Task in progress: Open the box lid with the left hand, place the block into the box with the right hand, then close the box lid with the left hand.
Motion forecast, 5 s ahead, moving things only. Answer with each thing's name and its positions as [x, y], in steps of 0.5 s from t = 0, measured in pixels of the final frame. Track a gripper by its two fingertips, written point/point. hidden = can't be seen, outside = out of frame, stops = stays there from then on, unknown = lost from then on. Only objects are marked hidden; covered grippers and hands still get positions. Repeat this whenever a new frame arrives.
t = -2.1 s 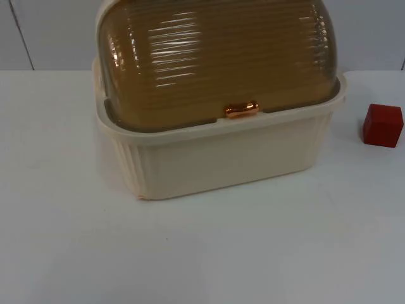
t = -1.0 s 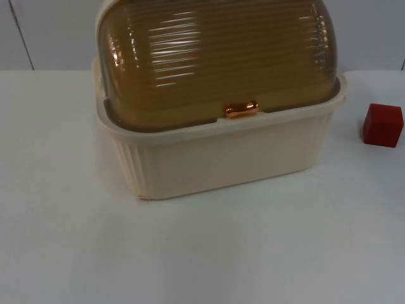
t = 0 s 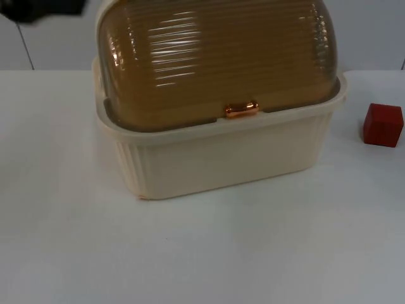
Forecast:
robot's left gripper: outside/[73, 5] [166, 28]/[181, 113] [211, 46]/[215, 127] [233, 59]/[246, 137] [235, 104]/[246, 176] [253, 114]/[257, 136] [247, 129]/[247, 129] [249, 119]/[249, 119] [252, 122]/[252, 122] [252, 122]/[252, 123] [255, 125]/[255, 125]

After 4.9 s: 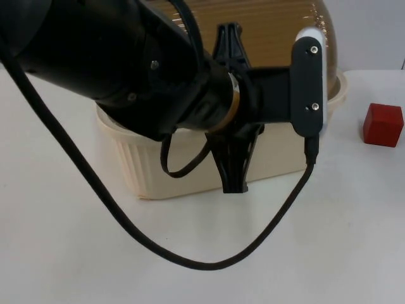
translucent amber box lid: [217, 60] [217, 60] [217, 60] [217, 60] [217, 37] [216, 27] [215, 21] [213, 19] stops
robot's left gripper: [255, 125]/[255, 125] [253, 136]/[253, 136] [247, 131]/[247, 131] [242, 127]/[242, 127] [234, 94]/[234, 94] [226, 88]/[226, 88] [217, 17]/[217, 17] [211, 3]/[211, 3] [249, 73]/[249, 73] outside outside

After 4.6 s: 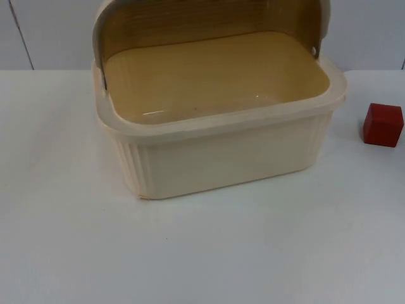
robot's right gripper: outside outside outside outside outside outside outside [390, 93]/outside [372, 102]/outside [367, 114]/outside [371, 117]/outside

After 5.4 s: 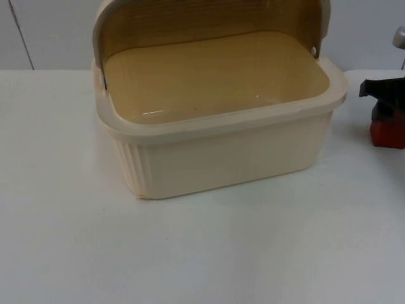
red cube block: [390, 127] [404, 52] hidden hidden [287, 1] [265, 45] [247, 69] [247, 86] [242, 121] [239, 118] [239, 118]
robot's right gripper: [381, 121]/outside outside outside outside outside [244, 29]/[274, 24] [229, 61]/[257, 55] [229, 78]/[255, 72] [218, 85]/[265, 73] [251, 86]/[302, 72] outside

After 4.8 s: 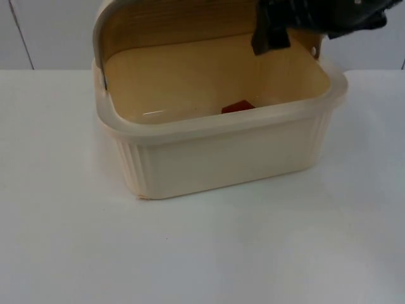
robot's right gripper: [262, 47]/[319, 36] outside outside stops

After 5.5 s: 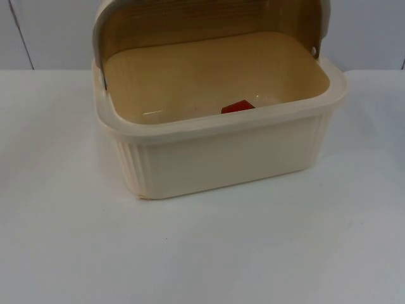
translucent amber box lid: [211, 20] [211, 20] [211, 20] [211, 20] [211, 20] [211, 17] [212, 14] [213, 19] [215, 34] [216, 49] [217, 58]
robot's left gripper: outside outside outside outside outside outside outside outside [242, 37]/[242, 37] [251, 94]/[251, 94] outside

